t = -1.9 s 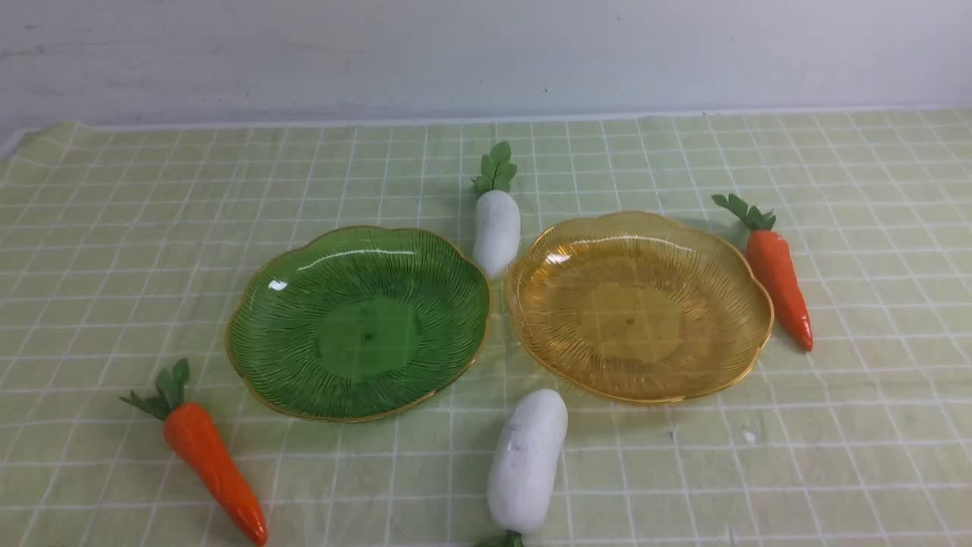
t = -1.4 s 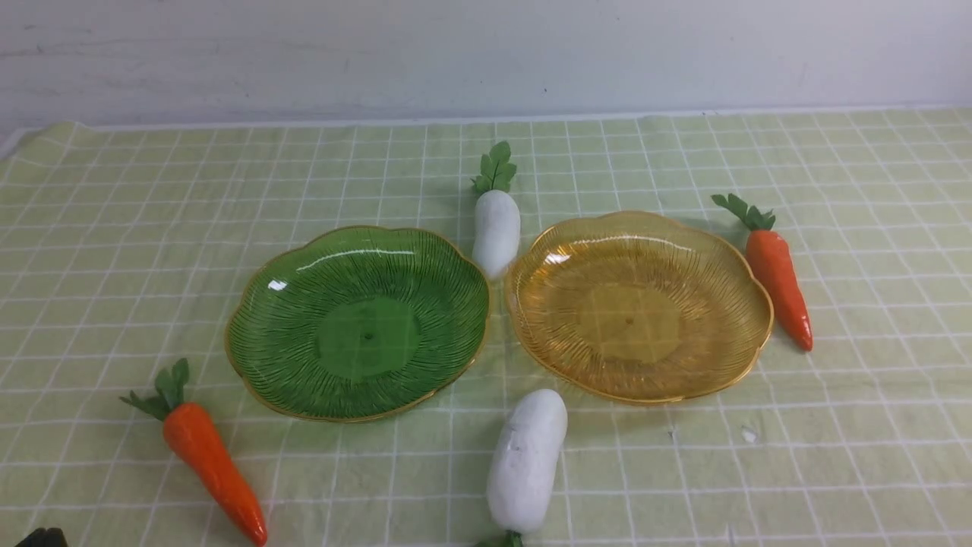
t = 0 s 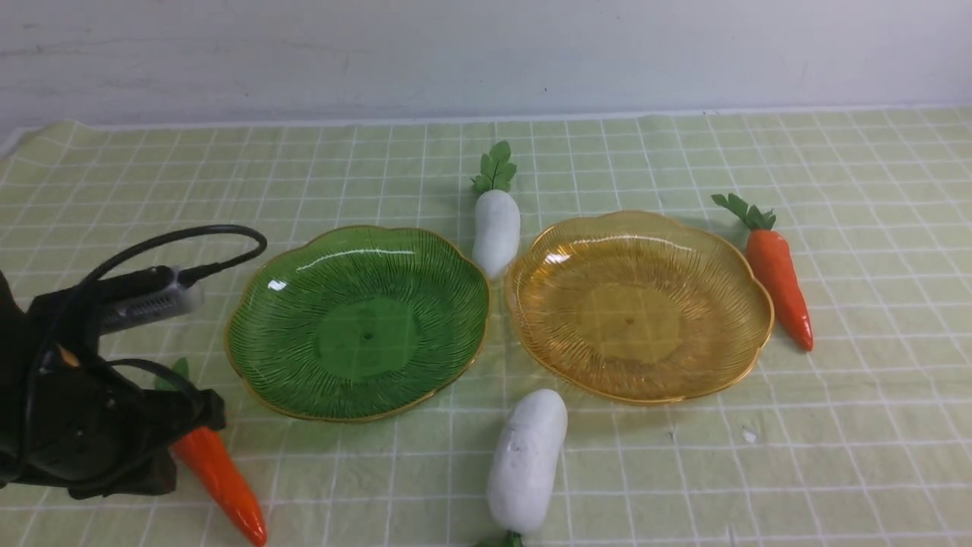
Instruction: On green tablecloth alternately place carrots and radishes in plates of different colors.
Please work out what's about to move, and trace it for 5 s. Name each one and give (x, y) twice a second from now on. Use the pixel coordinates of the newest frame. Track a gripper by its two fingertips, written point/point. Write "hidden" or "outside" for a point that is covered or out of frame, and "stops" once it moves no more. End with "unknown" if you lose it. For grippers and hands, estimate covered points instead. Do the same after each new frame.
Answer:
orange carrot: (204, 453) (204, 453) (204, 460) (191, 357) (293, 309) (349, 325) (349, 325) (348, 325) (340, 325) stops
orange carrot: (773, 270) (773, 270) (773, 270) (773, 270) (773, 270) (788, 272) (592, 198) (399, 241) (381, 322) stops
white radish: (524, 469) (524, 469) (524, 469) (524, 469) (524, 469) (524, 469) (524, 469) (524, 469) (524, 469) (522, 470) (528, 447)
robot's left gripper: (161, 477)/(161, 477) (193, 474)/(218, 468) (198, 496)/(247, 481) (183, 396)/(213, 391) (312, 298)/(336, 298) (306, 313)/(358, 313) (246, 205)/(246, 205) (192, 285)/(192, 285) (312, 330)/(312, 330) (498, 432)/(531, 444) (498, 474)/(550, 487)
robot's right gripper: outside outside (946, 338)/(946, 338) (913, 295)/(916, 295) (805, 287)/(854, 286) (787, 304)/(814, 304) (684, 154)/(705, 161) (385, 275)/(416, 278) (472, 185)/(508, 184) (813, 133)/(813, 133) (805, 194)/(805, 194)

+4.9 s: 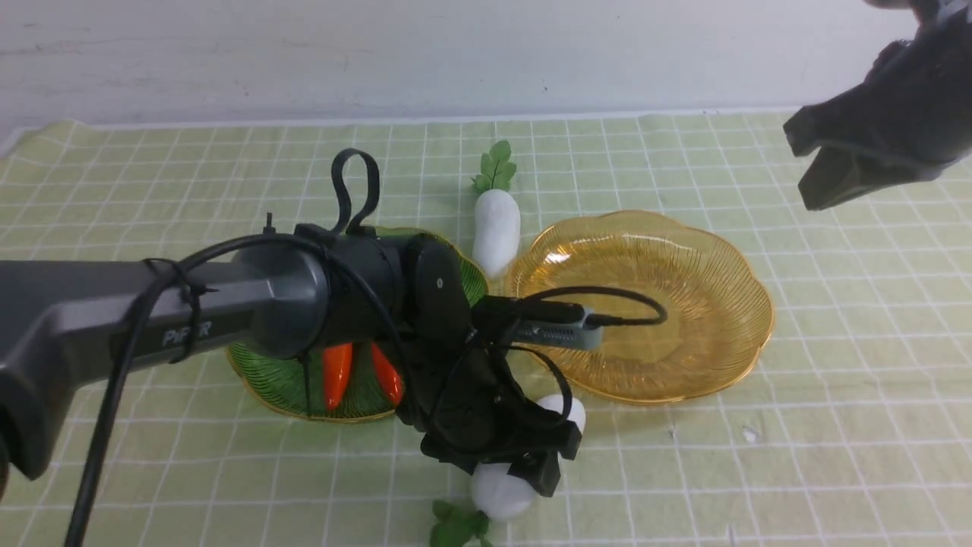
white radish: (513, 471) (586, 352) (631, 311) (630, 356) (627, 356) (627, 356) (627, 356) (627, 356) (631, 359) stops
white radish: (497, 214) (497, 214) (497, 214) (497, 214) (496, 200) (495, 166) (514, 135) (563, 192) (587, 260) (601, 279) (601, 281)
robot's left gripper: (495, 470)/(553, 485) (585, 252)/(644, 259) (604, 297)/(663, 309) (454, 149)/(518, 144) (462, 204)/(515, 201) (470, 225)/(516, 223) (480, 123)/(530, 120) (549, 188)/(596, 195) (568, 165)/(606, 165) (426, 113)/(426, 113) (140, 372)/(140, 372)
robot's right gripper: (811, 194)/(811, 194) (801, 194)/(801, 194) (796, 194)/(796, 194) (793, 193)/(793, 193) (788, 193)/(788, 193) (788, 193)/(788, 193) (785, 188)/(785, 188) (863, 114)/(863, 114) outside outside outside

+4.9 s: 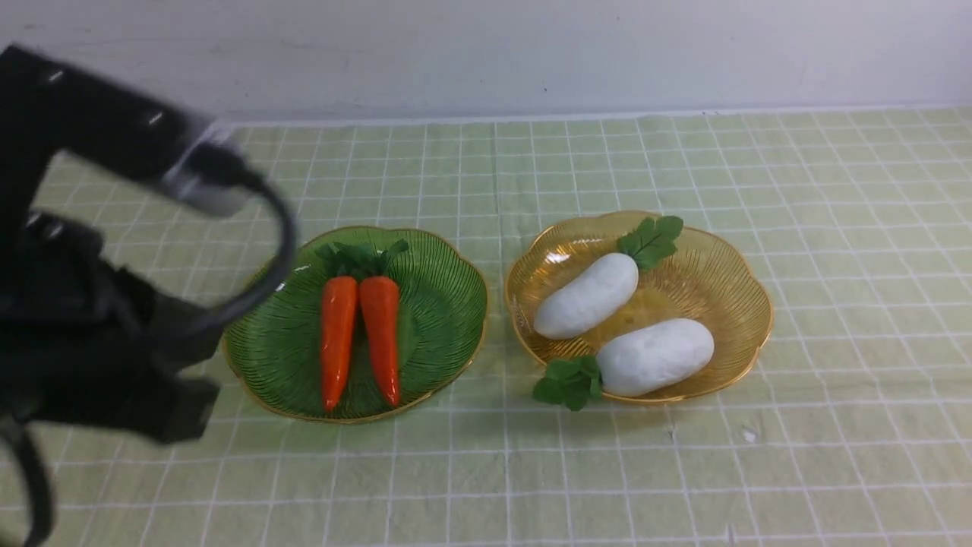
robot's left gripper: (209, 328)/(209, 328) outside outside outside outside stops

